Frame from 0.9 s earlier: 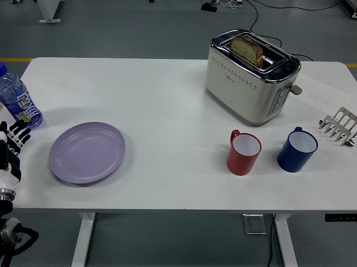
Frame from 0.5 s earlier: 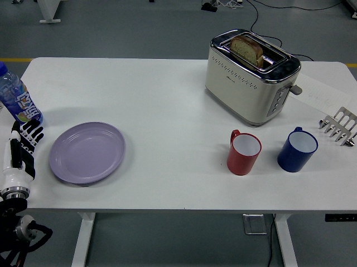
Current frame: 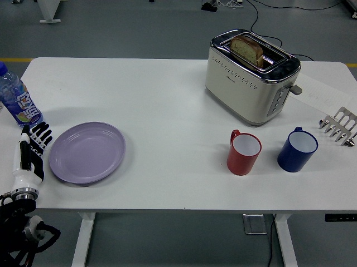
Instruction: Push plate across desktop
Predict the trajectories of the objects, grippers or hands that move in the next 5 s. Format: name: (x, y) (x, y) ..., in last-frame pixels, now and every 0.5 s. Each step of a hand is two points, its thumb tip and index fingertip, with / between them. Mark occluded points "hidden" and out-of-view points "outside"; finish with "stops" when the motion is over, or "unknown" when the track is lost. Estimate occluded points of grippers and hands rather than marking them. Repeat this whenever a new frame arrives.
purple plate: (87, 153) (88, 152) (99, 151) (107, 152) (117, 152) (125, 153) (135, 156) (145, 159) (156, 164) (164, 168) (167, 169)
black and white robot hand: (26, 126)/(44, 123) (37, 126)/(53, 122) (50, 126)/(66, 123) (59, 126)/(75, 123) (70, 123)/(86, 121) (79, 121)/(95, 119) (90, 122)/(107, 120) (103, 123)/(119, 122) (115, 125)/(131, 125) (123, 125)/(140, 125) (118, 118)/(135, 118)

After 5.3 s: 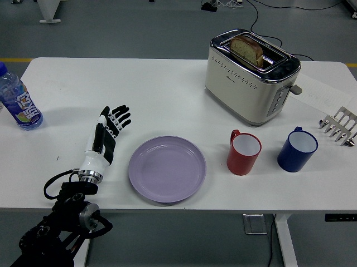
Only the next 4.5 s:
black and white robot hand: (107, 108)/(124, 107) (70, 96)/(88, 95) (25, 95)/(40, 92) (0, 110)/(8, 101) (0, 120)/(12, 104) (0, 121)/(13, 105) (0, 121)/(11, 105) (0, 121)/(10, 106) (0, 122)/(9, 107) (0, 119)/(7, 103)

